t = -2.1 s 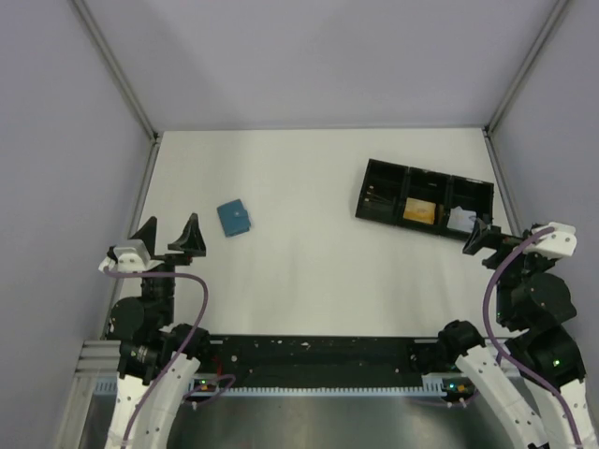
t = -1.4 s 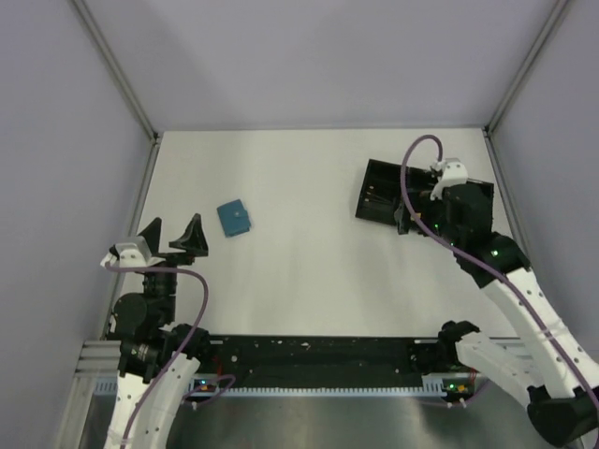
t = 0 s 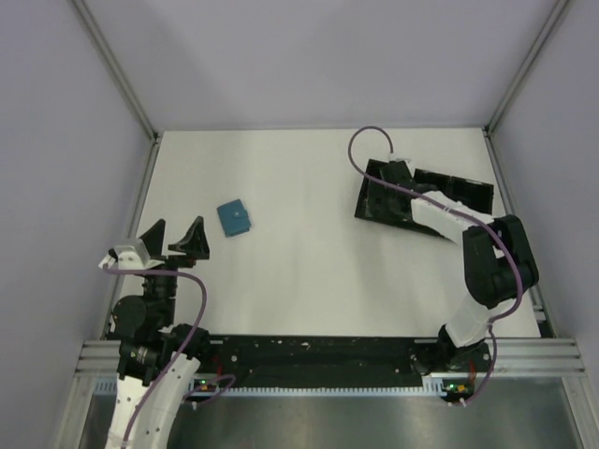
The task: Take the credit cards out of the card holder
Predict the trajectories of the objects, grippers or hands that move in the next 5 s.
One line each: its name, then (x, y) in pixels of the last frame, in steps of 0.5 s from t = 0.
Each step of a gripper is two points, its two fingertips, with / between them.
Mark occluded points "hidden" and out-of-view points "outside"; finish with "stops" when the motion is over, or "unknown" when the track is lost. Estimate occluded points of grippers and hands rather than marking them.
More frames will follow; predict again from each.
black three-compartment tray: (424, 200) (411, 210) (400, 218) (400, 218) (384, 215) (370, 213) (364, 213) stops
blue card holder: (234, 218) (234, 218) (234, 218) (234, 218) (234, 218) (234, 218) (234, 218) (234, 218) (235, 218) (238, 218) (251, 233)
robot's left gripper: (163, 218)/(199, 215) (165, 217)/(201, 216) (167, 217)/(202, 215) (168, 217)/(203, 215) (169, 217)/(204, 215) (169, 217)/(204, 215) (187, 212)/(220, 205) (211, 232)/(233, 216) (215, 229)/(230, 214) (228, 223)/(230, 221) (240, 235)/(240, 235)
robot's right gripper: (372, 213)/(402, 216) (357, 229)/(385, 224) (346, 203)/(377, 198) (321, 199)/(349, 195) (299, 206)/(324, 195) (282, 219)/(302, 202) (300, 196)/(326, 179) (348, 227)/(378, 218) (352, 229)/(381, 219) (351, 230)/(380, 219) (340, 250)/(366, 237)

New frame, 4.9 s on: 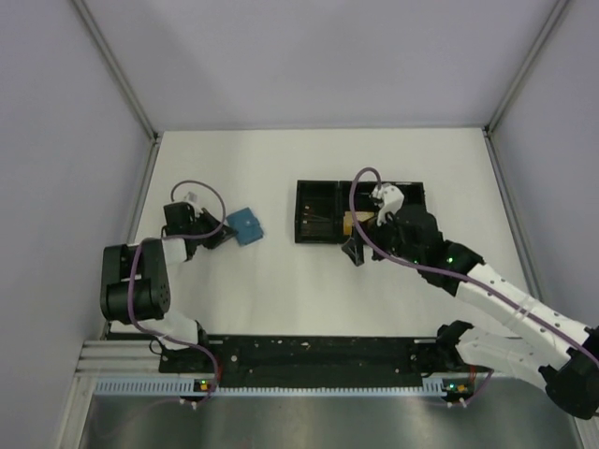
blue card holder: (245, 226) (286, 277) (295, 286) (301, 289) stops
robot's left gripper: (236, 231)/(236, 231) (274, 280)/(274, 280) (290, 295)/(290, 295) (296, 296)/(296, 296) (297, 294)/(297, 294) (286, 292)/(302, 289) (293, 285)/(324, 290) (287, 284)/(319, 292) (288, 285)/(318, 295) (290, 285)/(316, 293) (274, 278)/(300, 281)
robot's right gripper: (343, 246)/(370, 233) (313, 282)/(336, 267) (306, 289)/(322, 282) (310, 292)/(319, 287) (317, 285)/(318, 285) (332, 289)/(332, 289) stops

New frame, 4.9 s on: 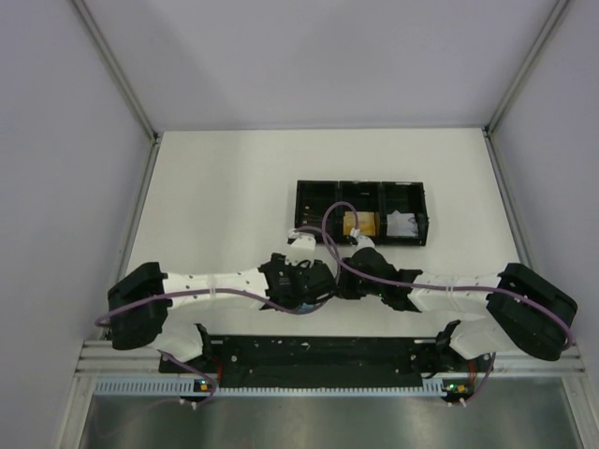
robot's left gripper: (279, 279)/(305, 283) (248, 281)/(273, 280) (247, 283)/(274, 281) (285, 269)/(309, 272) (293, 282)/(297, 283) (275, 288)/(277, 288) (278, 288)/(279, 288) (279, 289)/(279, 289) (280, 289)/(281, 289) (277, 283)/(282, 283) (280, 279)/(285, 278)
robot's right gripper: (329, 288)/(330, 288) (333, 289)/(333, 289) (334, 289)/(334, 289) (335, 290)/(335, 290) (335, 288)/(335, 288) (339, 290)/(339, 290) (337, 282)/(344, 282) (331, 266)/(332, 266) (321, 280)/(321, 280) (294, 280)/(294, 280) (288, 288)/(288, 288)

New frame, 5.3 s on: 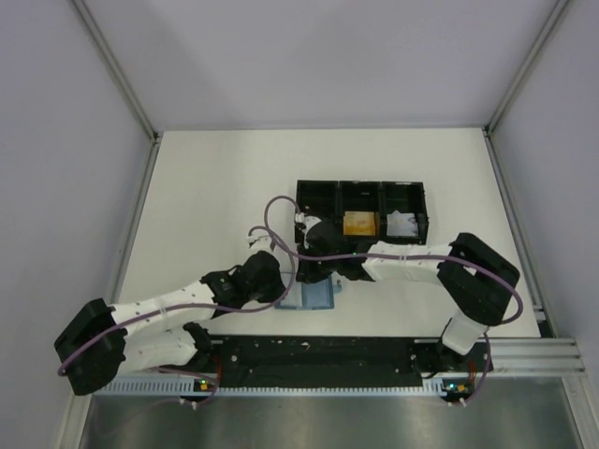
robot's left gripper: (284, 290)/(285, 290) (283, 293)/(283, 293) (283, 293)/(283, 293) (283, 293)/(283, 293) (283, 293)/(283, 293) (283, 293)/(283, 293) (272, 281)/(277, 280) (276, 284)/(279, 283) (277, 293)/(280, 293) stops
robot's right gripper: (297, 279)/(297, 279) (318, 277)/(322, 276) (317, 279)/(325, 278) (318, 280)/(326, 279) (314, 283)/(320, 282) (305, 285)/(311, 284) (278, 282)/(285, 280) (274, 285)/(283, 283) (288, 270)/(297, 267) (310, 278)/(320, 276) (309, 280)/(319, 279)

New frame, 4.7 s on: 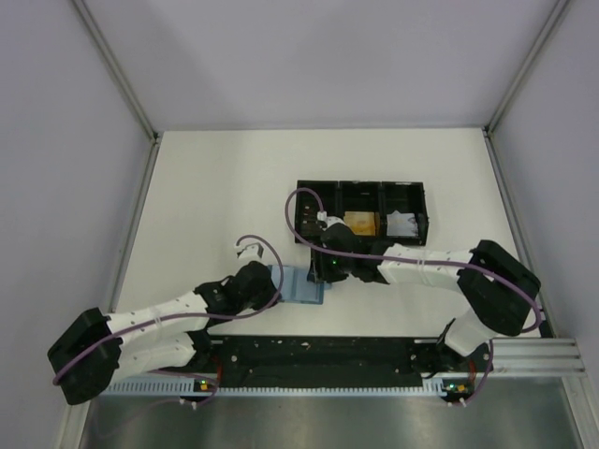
robot's right gripper: (309, 277)/(319, 276) (307, 281)/(316, 279) (307, 280)/(311, 280) (299, 279)/(301, 278) (292, 278)/(292, 277) (281, 279)/(282, 279) (280, 281)/(283, 280) (281, 282)/(283, 281) (286, 282)/(288, 281) (294, 283)/(301, 280) (294, 285)/(300, 282)

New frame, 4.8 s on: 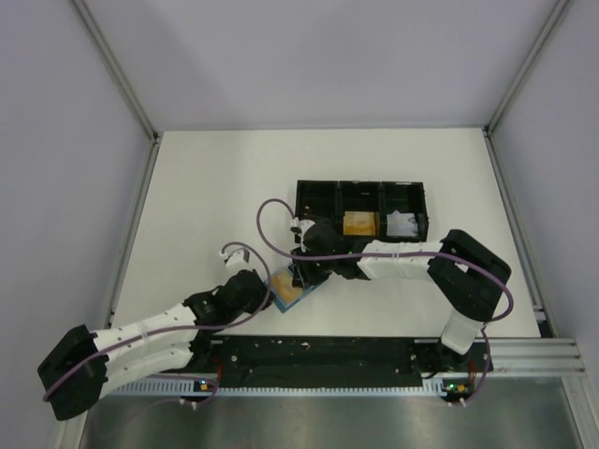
gold credit card: (285, 287) (284, 286) (284, 285) (285, 285) (287, 285) (287, 284) (287, 284) (290, 284) (295, 285) stops
robot's left gripper: (272, 294)/(273, 294) (275, 286)/(275, 286) (272, 287)/(273, 287) (274, 286)/(274, 286) (275, 285)/(275, 285) (275, 285)/(275, 285) (275, 284)/(275, 284) (273, 287)/(273, 287) (280, 288)/(285, 287) (287, 284)/(287, 284) (288, 281)/(288, 281)
robot's right gripper: (294, 284)/(301, 281) (290, 286)/(295, 284) (291, 288)/(296, 287) (295, 289)/(295, 289) (299, 290)/(299, 290) (296, 287)/(299, 287) (295, 285)/(295, 285) (305, 285)/(305, 285) stops

